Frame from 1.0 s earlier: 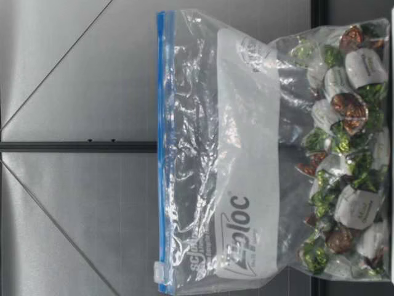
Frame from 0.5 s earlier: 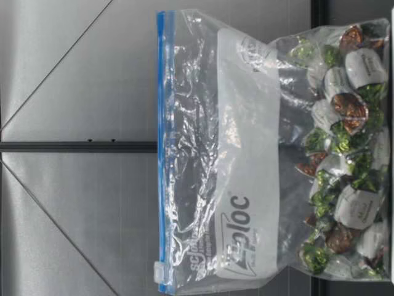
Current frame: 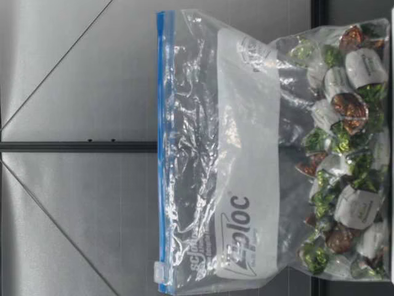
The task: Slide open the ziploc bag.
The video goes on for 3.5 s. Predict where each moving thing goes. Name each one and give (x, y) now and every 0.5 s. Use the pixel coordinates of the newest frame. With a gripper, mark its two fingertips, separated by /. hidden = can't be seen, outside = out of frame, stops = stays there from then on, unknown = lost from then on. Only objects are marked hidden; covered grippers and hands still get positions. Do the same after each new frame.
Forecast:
left gripper: outside (1, 168)/(22, 169) (59, 247)/(78, 236) (108, 268)/(123, 255) (138, 278)/(149, 265) (160, 278)/(163, 269) (163, 230)/(165, 223) (162, 171)/(163, 165)
right gripper: outside outside (188, 282)/(206, 295) (187, 277)/(196, 288) (189, 275)/(192, 280) stops

